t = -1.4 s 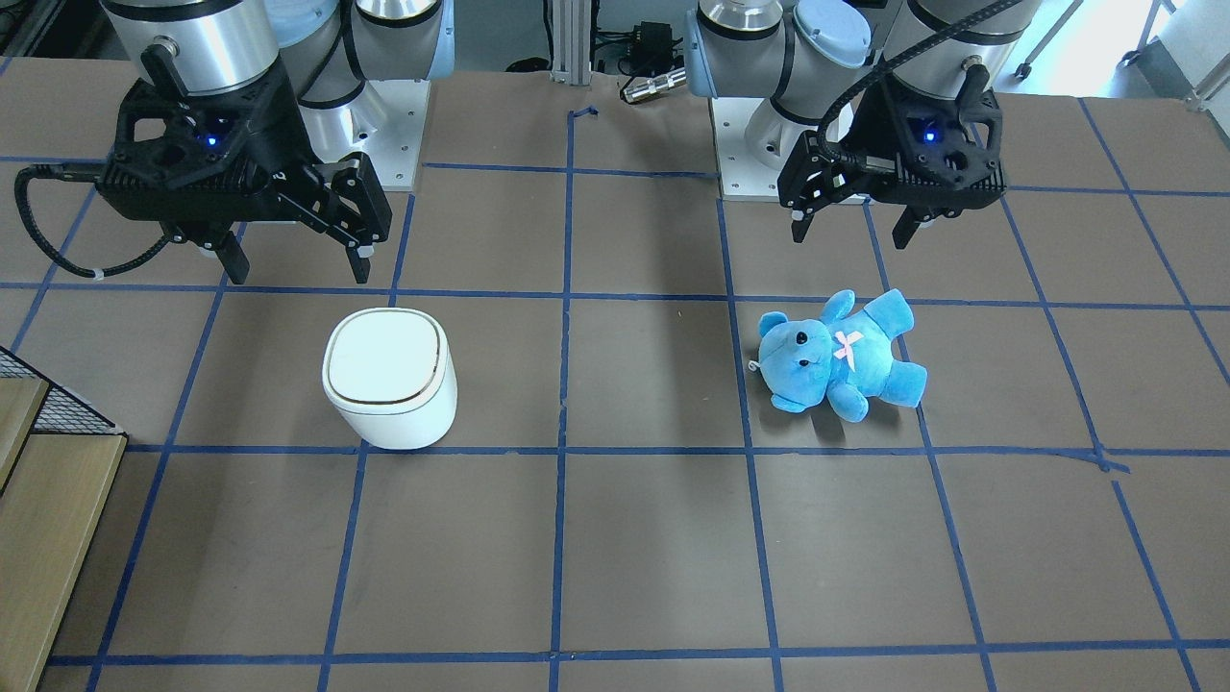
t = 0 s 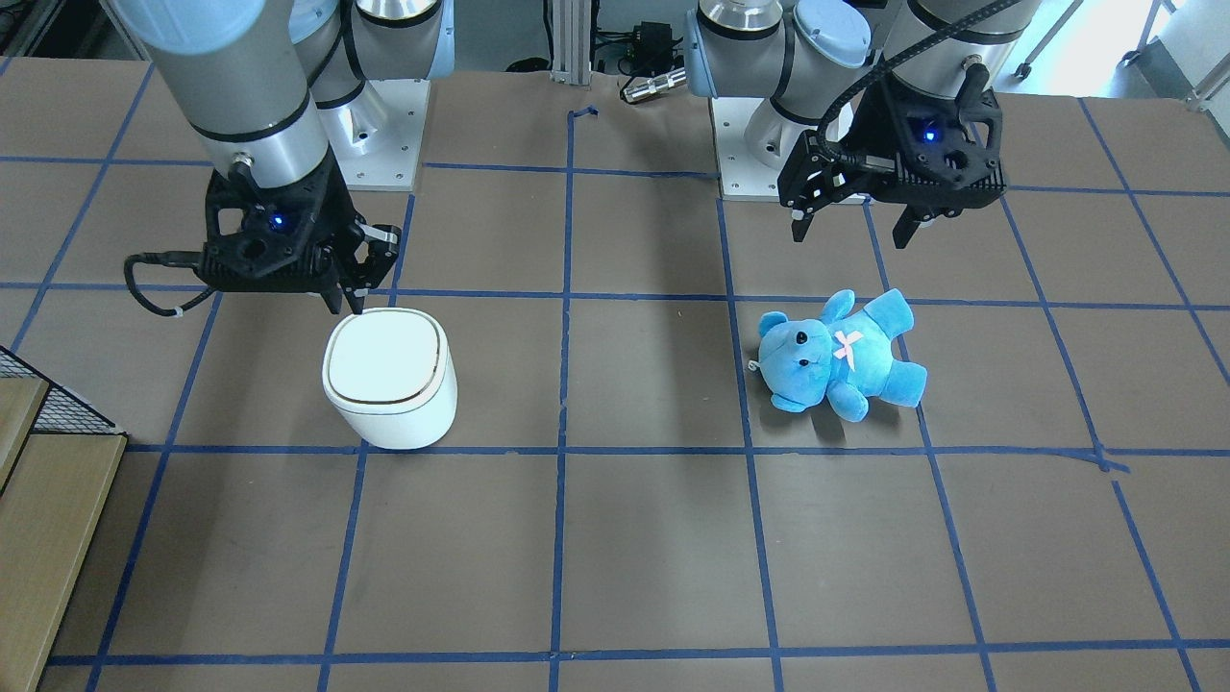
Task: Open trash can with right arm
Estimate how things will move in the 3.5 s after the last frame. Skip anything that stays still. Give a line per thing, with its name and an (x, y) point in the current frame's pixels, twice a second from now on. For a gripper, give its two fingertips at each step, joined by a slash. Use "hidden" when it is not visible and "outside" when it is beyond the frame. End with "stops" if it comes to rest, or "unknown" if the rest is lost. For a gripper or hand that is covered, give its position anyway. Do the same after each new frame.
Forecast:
robot's right gripper: (357, 304)/(332, 304) (377, 329)/(377, 329) (385, 336)/(385, 336) (384, 340)/(384, 340) (386, 340)/(386, 340) (386, 346)/(345, 346) (377, 310)/(272, 311) (367, 274)/(257, 274)

